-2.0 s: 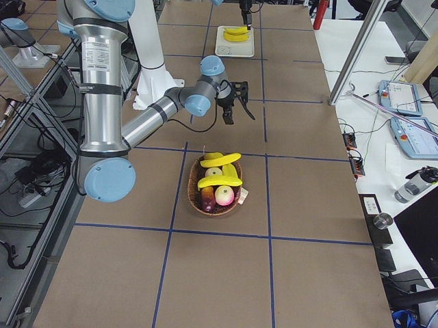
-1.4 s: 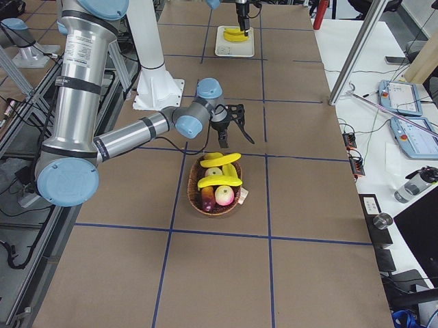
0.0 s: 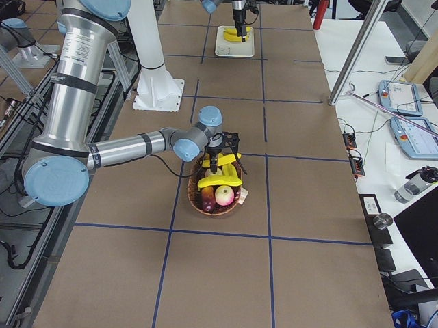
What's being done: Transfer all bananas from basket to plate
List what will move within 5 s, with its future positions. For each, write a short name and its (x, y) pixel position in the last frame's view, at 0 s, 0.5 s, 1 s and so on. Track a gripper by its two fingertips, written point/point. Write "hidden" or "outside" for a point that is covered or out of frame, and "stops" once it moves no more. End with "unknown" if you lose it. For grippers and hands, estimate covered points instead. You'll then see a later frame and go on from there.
yellow banana: (221, 161) (221, 158) (222, 156) (224, 150) (233, 130) (239, 111) (236, 94) (234, 77) (232, 67) stops
robot's left gripper: (238, 38)/(243, 43) (238, 38)/(242, 43) (238, 38)/(243, 43) (238, 38)/(242, 43) (238, 39)/(242, 45) (235, 47)/(239, 50) (235, 54)/(241, 52) (235, 59)/(241, 57) (231, 66)/(237, 64) (230, 68)/(235, 66) (231, 69)/(234, 68)
robot's right gripper: (215, 153)/(215, 170) (214, 154)/(214, 168) (214, 157)/(214, 165) (214, 150)/(214, 157) (221, 131)/(221, 139) (232, 102)/(232, 109) (228, 80)/(227, 87) (223, 68)/(222, 75) (221, 66)/(221, 72) stops

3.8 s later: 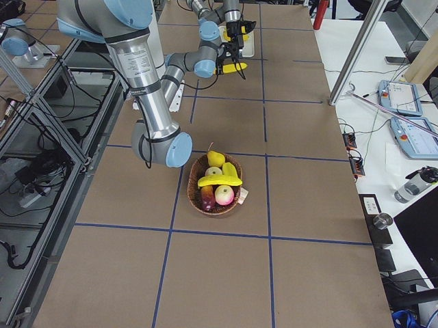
yellow banana: (232, 68) (231, 67) (231, 66) (232, 64) (235, 62) (237, 57) (237, 44) stops
robot's left gripper: (233, 63)/(239, 61) (230, 68)/(236, 65) (230, 68)/(235, 66) (232, 70)/(233, 69) (232, 69)/(234, 68) (244, 59)/(246, 58) (240, 46)/(242, 47) (239, 43)/(240, 45) (242, 40)/(242, 42) (240, 36)/(242, 41) (240, 35)/(243, 39)
robot's right gripper: (221, 66)/(221, 73) (221, 65)/(220, 71) (220, 64)/(220, 71) (220, 62)/(220, 71) (220, 57)/(219, 73) (225, 56)/(225, 73) (233, 70)/(231, 86) (236, 78)/(234, 95) (236, 79)/(234, 95) (235, 84)/(233, 101) (230, 103)/(229, 119)

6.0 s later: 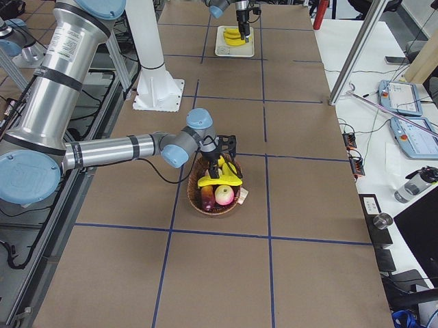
long yellow banana: (220, 181) (220, 181) (221, 178) (225, 169) (229, 160) (233, 139) (238, 108) (242, 77) (236, 71) (230, 66) (225, 61)
robot's left gripper: (242, 41)/(246, 44) (242, 42)/(246, 44) (242, 42)/(246, 44) (242, 42)/(246, 44) (242, 43)/(246, 45) (242, 46)/(247, 48) (243, 49)/(249, 49) (240, 54)/(247, 52) (235, 59)/(242, 56) (228, 65)/(234, 63) (225, 66)/(231, 64)
robot's right gripper: (218, 159)/(218, 177) (216, 170)/(214, 187) (214, 174)/(213, 188) (213, 173)/(212, 180) (216, 163)/(215, 171) (231, 136)/(232, 144) (240, 98)/(239, 105) (233, 74)/(232, 81) (218, 63)/(218, 70) (214, 59)/(214, 66) (215, 58)/(215, 65)

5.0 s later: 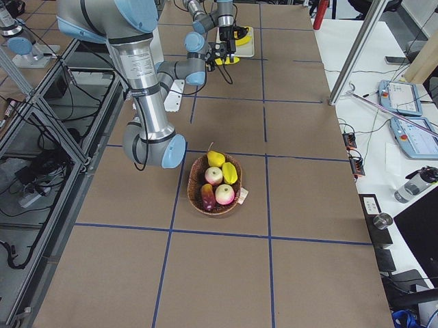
long yellow banana: (224, 61) (225, 61) (226, 61) (231, 58) (239, 53) (240, 48) (238, 48) stops
robot's left gripper: (225, 66)/(231, 64) (225, 65)/(230, 63) (226, 67)/(229, 66) (230, 65)/(232, 64) (242, 57)/(244, 57) (243, 48)/(245, 49) (239, 44)/(241, 46) (240, 39)/(243, 44) (248, 23)/(250, 28) outside/(252, 6) outside
robot's right gripper: (215, 58)/(215, 65) (216, 58)/(216, 65) (216, 58)/(216, 65) (216, 52)/(216, 66) (217, 55)/(217, 72) (225, 71)/(225, 88) (240, 84)/(239, 101) (248, 97)/(249, 114) (256, 127)/(261, 144) (256, 173)/(264, 195) (252, 194)/(257, 219)

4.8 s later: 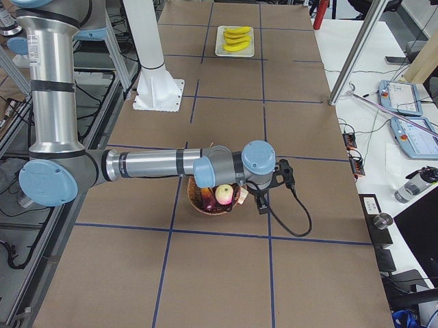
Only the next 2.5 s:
robot's right gripper: (252, 189)/(259, 212) (250, 199)/(255, 224) (247, 205)/(250, 230) (242, 209)/(243, 234) (241, 210)/(240, 236) (242, 211)/(241, 237)

